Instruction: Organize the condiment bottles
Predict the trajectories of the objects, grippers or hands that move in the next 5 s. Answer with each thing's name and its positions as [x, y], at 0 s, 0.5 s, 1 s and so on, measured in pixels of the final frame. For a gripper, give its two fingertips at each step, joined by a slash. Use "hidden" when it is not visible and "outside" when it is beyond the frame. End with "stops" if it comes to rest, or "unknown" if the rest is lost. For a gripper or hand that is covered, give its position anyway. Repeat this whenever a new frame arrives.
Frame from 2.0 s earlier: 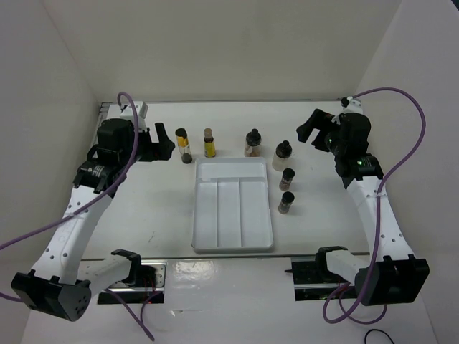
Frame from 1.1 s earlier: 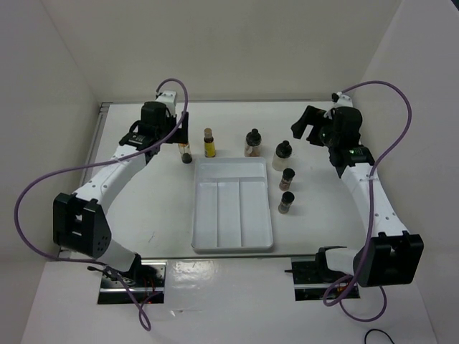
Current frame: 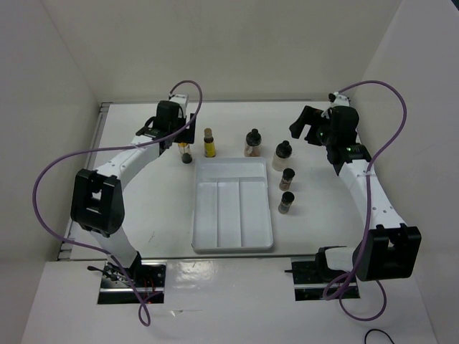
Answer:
tall glass bottle with gold top: [184, 145] [184, 145] [182, 147] [191, 142] [201, 149] [203, 154] [203, 158] stops
robot's left gripper: [170, 132]/[191, 135] [173, 135]/[189, 137] [177, 136]/[188, 138] [185, 130]/[198, 133] [194, 139]/[205, 142] [199, 143]/[210, 145] [197, 148]/[209, 150] [193, 148]/[216, 153] [177, 105]/[205, 105] [153, 128]/[178, 124] [150, 134]/[174, 129]
robot's right gripper: [291, 127]/[312, 132] [291, 130]/[313, 135] [291, 130]/[313, 135] [290, 129]/[311, 134] [285, 129]/[306, 134] [284, 129]/[305, 134] [269, 125]/[289, 128] [248, 116]/[269, 116] [230, 100]/[252, 98] [194, 129]/[214, 120] [200, 134]/[219, 125]

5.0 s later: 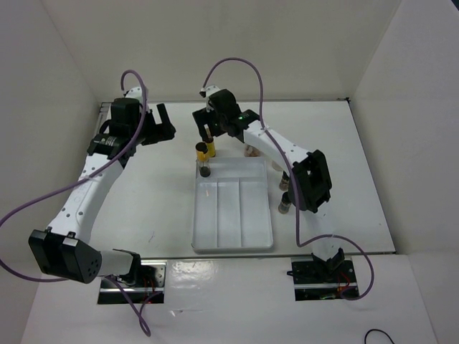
yellow-label bottle with tan cap: [209, 143] [209, 143] [213, 143] [233, 125] [231, 159] [221, 174] [208, 180] [204, 182] stops
robot's left gripper: [150, 134]/[174, 129] [151, 136]/[175, 131] [151, 136]/[175, 131] [149, 135]/[174, 130] [140, 136]/[164, 129] [139, 142]/[162, 135] [139, 143]/[162, 136] [139, 142]/[162, 135] [141, 142]/[164, 135] [144, 141]/[166, 135] [152, 124]/[175, 122]
robot's right gripper: [200, 134]/[219, 126] [202, 133]/[212, 129] [208, 133]/[214, 130] [227, 116]/[235, 113] [228, 143]/[236, 141] [206, 168]/[213, 165] [200, 170]/[208, 166] [197, 172]/[204, 169] [192, 171]/[205, 165] [196, 168]/[220, 160] [252, 162]/[277, 167]

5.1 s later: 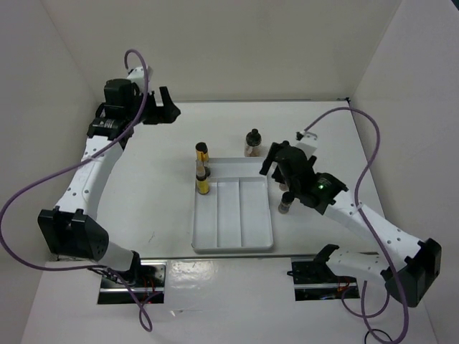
small reddish spice jar with black lid: [287, 179] [287, 179] [287, 179] [286, 178] [278, 170] [254, 173] [231, 177] [223, 180] stops
robot's left gripper: [158, 112]/[180, 111] [194, 104]/[216, 110] [188, 107]/[211, 113] [185, 113]/[209, 118] [183, 112]/[206, 117] [177, 114]/[201, 118] [161, 117]/[185, 118] [155, 118]/[180, 118] stops
robot's right gripper: [265, 162]/[289, 170] [293, 157]/[314, 169] [283, 171]/[303, 179] [285, 175]/[295, 179] [277, 166]/[288, 169] [240, 164]/[251, 165] [221, 174]/[232, 172] [219, 179]/[230, 176] [216, 179]/[238, 174] [224, 165]/[249, 164] [272, 186]/[295, 195]

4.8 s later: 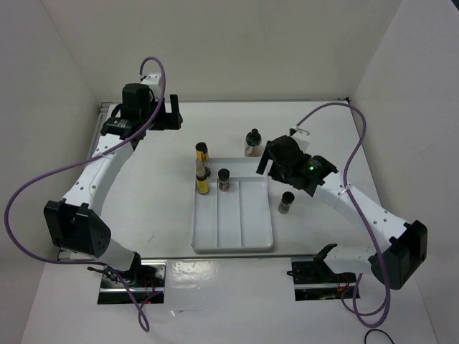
small dark spice jar with black lid: [286, 202] [286, 202] [283, 200] [279, 190] [266, 178] [240, 185] [224, 189] stops
robot's right gripper: [261, 168]/[286, 176] [275, 191]/[298, 201] [277, 195]/[292, 202] [279, 193]/[290, 197] [258, 167]/[269, 171] [225, 185]/[236, 184] [219, 187]/[230, 184] [218, 189]/[229, 186] [215, 192]/[233, 188] [215, 185]/[240, 182] [250, 137]/[272, 141]

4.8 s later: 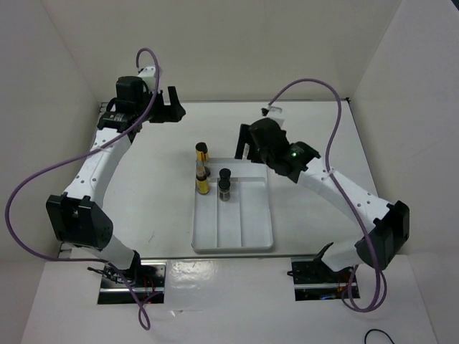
wide black-capped bottle with brown contents: hidden hidden [253, 143] [252, 143] [252, 143] [252, 143] [258, 145] [253, 172] [252, 185] stops
robot's left gripper: [162, 112]/[184, 111] [164, 113]/[186, 113] [164, 116]/[186, 115] [163, 117]/[185, 116] [162, 117]/[185, 116] [162, 118]/[185, 118] [163, 118]/[185, 118] [164, 122]/[186, 122] stops
robot's right gripper: [238, 149]/[263, 152] [250, 135]/[267, 137] [249, 132]/[262, 133] [249, 131]/[260, 132] [251, 130]/[258, 131] [252, 129]/[258, 130] [262, 121]/[268, 122] [252, 153]/[258, 154] [252, 168]/[259, 169] [248, 169]/[255, 170] [246, 164]/[256, 165]

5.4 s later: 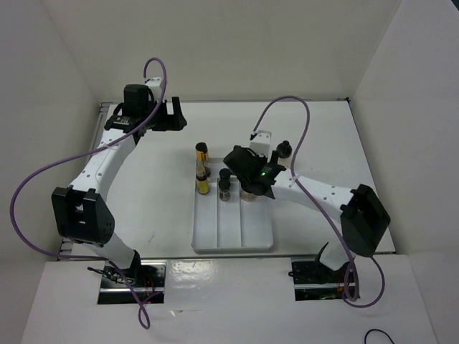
wide black-capped bottle with white contents: [282, 156] [282, 156] [282, 156] [282, 156] [283, 158] [287, 163] [289, 168] stops
robot's right gripper: [243, 163]/[267, 166] [283, 127]/[305, 137] [279, 137]/[299, 144] [281, 139]/[297, 145] [287, 140]/[292, 143] [295, 143]/[300, 146] [296, 146]/[299, 147] [298, 144]/[298, 144] [291, 144]/[314, 154] [285, 150]/[306, 158] [288, 152]/[305, 158]

